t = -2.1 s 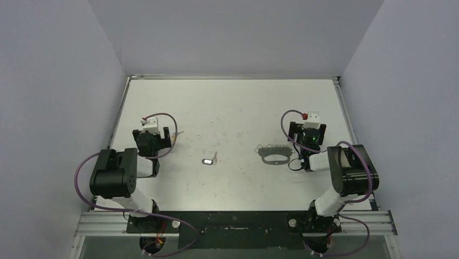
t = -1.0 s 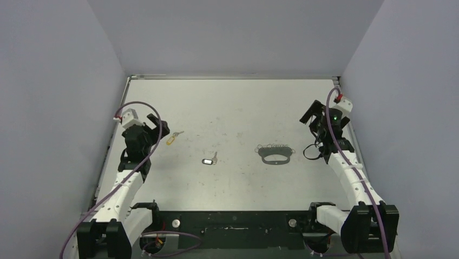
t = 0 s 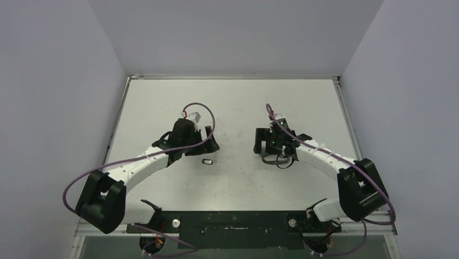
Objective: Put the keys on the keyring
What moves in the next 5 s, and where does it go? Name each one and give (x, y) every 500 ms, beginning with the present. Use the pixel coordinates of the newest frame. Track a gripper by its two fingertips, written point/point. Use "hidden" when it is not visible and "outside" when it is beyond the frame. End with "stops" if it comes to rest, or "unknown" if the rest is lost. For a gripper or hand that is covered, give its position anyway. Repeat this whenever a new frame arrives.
metal keyring plate with small rings: (275, 154) (267, 155) (250, 158) (250, 158) (251, 162) (253, 167) (253, 167) (245, 170) (235, 172) stops
robot's left gripper: (199, 150)/(218, 147) (195, 154)/(214, 151) (196, 154)/(214, 152) (216, 164)/(229, 163) (222, 166)/(234, 165) (229, 168)/(239, 168) (235, 168)/(241, 167) (232, 167)/(238, 166) (214, 167)/(224, 168) (212, 171)/(222, 172) (213, 170)/(223, 172)
robot's right gripper: (255, 150)/(275, 150) (240, 155)/(259, 153) (230, 158)/(247, 156) (245, 150)/(262, 148) (253, 164)/(270, 163) (255, 160)/(272, 160) (257, 168)/(273, 167) (239, 170)/(254, 169) (228, 175)/(243, 173) (237, 175)/(252, 173) (240, 178)/(248, 177)

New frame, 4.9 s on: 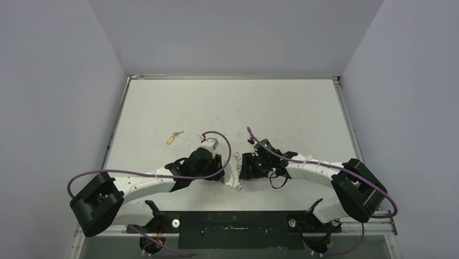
robot's left gripper: (214, 170)/(223, 172) (216, 169)/(224, 170) (232, 182)/(238, 183) (237, 186)/(242, 188) (235, 180)/(239, 181) (230, 186)/(234, 186) (225, 186)/(232, 185) (216, 182)/(222, 180) stops
robot's right gripper: (240, 178)/(249, 176) (243, 181)/(248, 180) (243, 183)/(245, 182) (242, 183)/(243, 183) (247, 177)/(254, 176) (251, 173)/(261, 170) (248, 174)/(260, 168) (245, 180)/(254, 174) (250, 186)/(256, 185) (244, 187)/(247, 186) (245, 188)/(249, 187)

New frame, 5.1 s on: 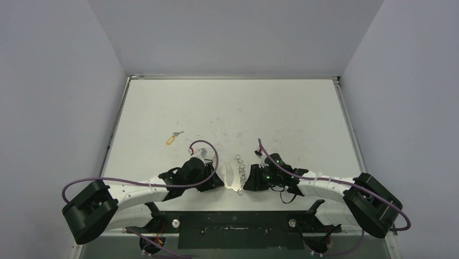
metal keyring plate with small rings: (234, 175) (234, 175) (235, 174) (243, 178) (238, 178) (241, 182) (239, 184) (236, 184) stops
robot's left gripper: (216, 185)/(223, 183) (216, 185)/(223, 183) (216, 180)/(223, 179) (216, 163)/(222, 166) (225, 164)/(228, 169) (233, 168)/(235, 173) (236, 169)/(238, 174) (237, 170)/(237, 172) (231, 163)/(233, 172) stops
robot's right gripper: (244, 188)/(248, 187) (243, 187)/(244, 187) (243, 177)/(244, 177) (247, 168)/(248, 167) (240, 167)/(240, 166) (239, 170)/(240, 169) stops

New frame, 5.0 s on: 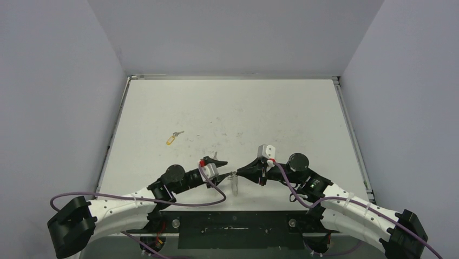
robot's left gripper: (227, 162)/(231, 171) (229, 161)/(233, 170) (233, 167)/(236, 176) stops

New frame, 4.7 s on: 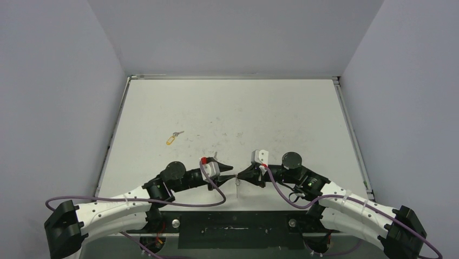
metal keyring plate with small rings: (237, 187) (237, 186) (237, 186) (238, 185) (239, 184) (241, 184) (240, 184) (239, 183) (237, 183) (234, 180) (217, 177)
robot's left gripper: (233, 167)/(235, 174) (232, 171)/(234, 179) (234, 173)/(235, 179) (235, 174)/(236, 175) (236, 171)/(237, 175) (237, 173)/(237, 175) (236, 172)/(236, 175) (235, 172)/(235, 174) (234, 172)/(235, 174) (229, 168)/(229, 170) (209, 166)/(210, 168)
robot's right gripper: (237, 176)/(238, 174) (237, 175)/(237, 173) (237, 175)/(237, 173) (237, 175)/(237, 174) (237, 175)/(237, 173) (237, 174)/(237, 173) (237, 174)/(237, 173) (236, 174)/(236, 172) (236, 173)/(236, 171) (236, 173)/(243, 150) (234, 139)/(254, 128)

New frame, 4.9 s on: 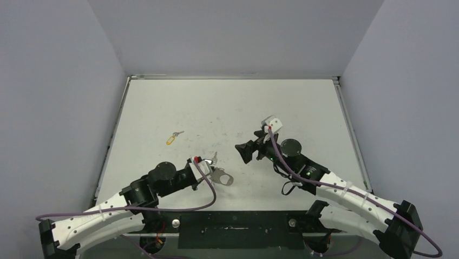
metal keyring plate with small rings: (222, 177) (200, 176) (194, 175) (191, 173) (191, 173) (191, 174) (192, 173) (192, 173) (189, 169) (190, 168) (195, 171)
robot's left gripper: (214, 167)/(215, 169) (190, 168)/(191, 170) (183, 166)/(184, 168) (181, 164)/(183, 166) (184, 164)/(185, 166) stops
robot's right gripper: (236, 145)/(255, 132) (227, 153)/(242, 139) (222, 173)/(223, 156) (212, 169)/(212, 159) (213, 164)/(213, 159) (213, 165)/(213, 158) (217, 162)/(217, 154) (214, 171)/(214, 163) (212, 166)/(212, 161) (216, 164)/(216, 163) (221, 159)/(221, 156)

